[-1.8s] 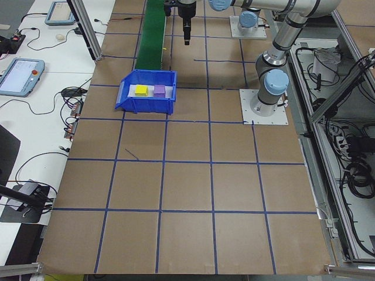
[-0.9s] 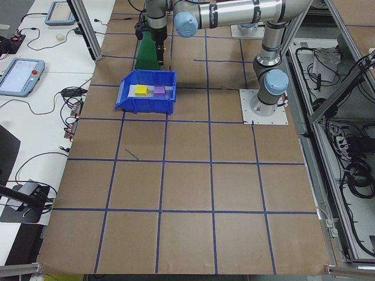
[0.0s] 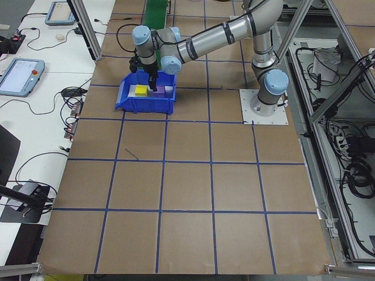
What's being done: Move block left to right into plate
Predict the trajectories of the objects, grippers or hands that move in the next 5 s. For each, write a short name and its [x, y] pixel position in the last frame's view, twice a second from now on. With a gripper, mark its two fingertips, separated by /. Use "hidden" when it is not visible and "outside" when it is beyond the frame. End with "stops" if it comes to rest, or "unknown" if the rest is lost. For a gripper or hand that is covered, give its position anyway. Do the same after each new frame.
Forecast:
purple block: [159, 91] [158, 91] [158, 91] [154, 79] [150, 67] [147, 58] [148, 60] [148, 56] [148, 51] [149, 47] [149, 44]
robot's left gripper: [156, 91]/[157, 79] [160, 96]/[161, 86] [158, 89]/[159, 85] [154, 69]/[154, 65] [149, 55]/[149, 52] [149, 57]/[149, 52] [146, 56]/[146, 45] [141, 65]/[142, 54] [139, 84]/[141, 73] [141, 94]/[143, 83] [142, 97]/[143, 88]
robot's right gripper: outside outside outside outside outside outside [169, 1]/outside [155, 7]/[156, 1] [151, 16]/[154, 11] [148, 22]/[151, 18] [147, 22]/[151, 18]

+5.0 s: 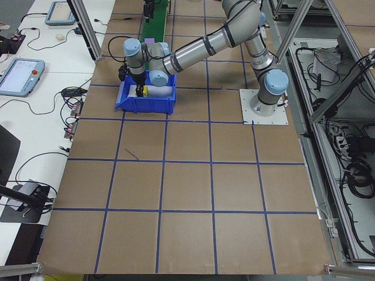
yellow block: [141, 90] [144, 80] [147, 70] [150, 59] [145, 58] [144, 59] [145, 61] [145, 58] [146, 54] [146, 51] [147, 47]
robot's left gripper: [142, 97]/[143, 88] [141, 90]/[142, 86] [147, 75]/[148, 71] [151, 61]/[152, 56] [145, 59]/[146, 55] [145, 61]/[146, 57] [144, 59]/[146, 49] [156, 48]/[157, 36] [173, 38]/[173, 27] [183, 40]/[184, 29] [182, 42]/[182, 30]
robot's right gripper: [147, 22]/[151, 18] [148, 25]/[152, 21] [148, 25]/[152, 22] [147, 25]/[152, 22] [148, 26]/[152, 23] [149, 28]/[153, 25] [153, 27]/[153, 25] [155, 1]/outside outside outside outside

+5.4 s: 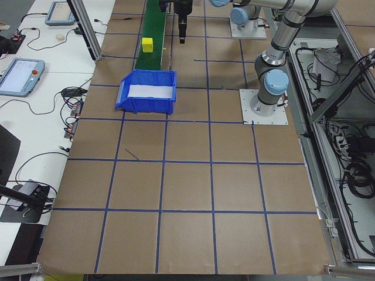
yellow block: [147, 44] [148, 41] [149, 38] [149, 35] [150, 32] [151, 29] [151, 26] [151, 25] hidden hidden hidden
robot's right gripper: outside [161, 2]/outside [150, 14]/[154, 10] [148, 18]/[152, 16] [148, 20]/[152, 18] [148, 22]/[151, 20] [147, 26]/[151, 23] [151, 26]/[151, 23] [157, 0]/outside outside outside

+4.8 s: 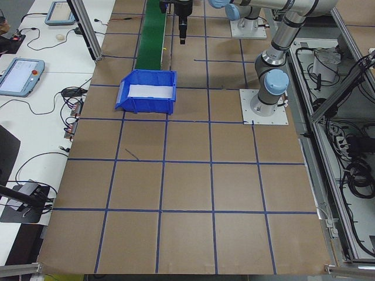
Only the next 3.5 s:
robot's right gripper: outside outside outside outside outside outside [173, 3]/outside [175, 2]/outside

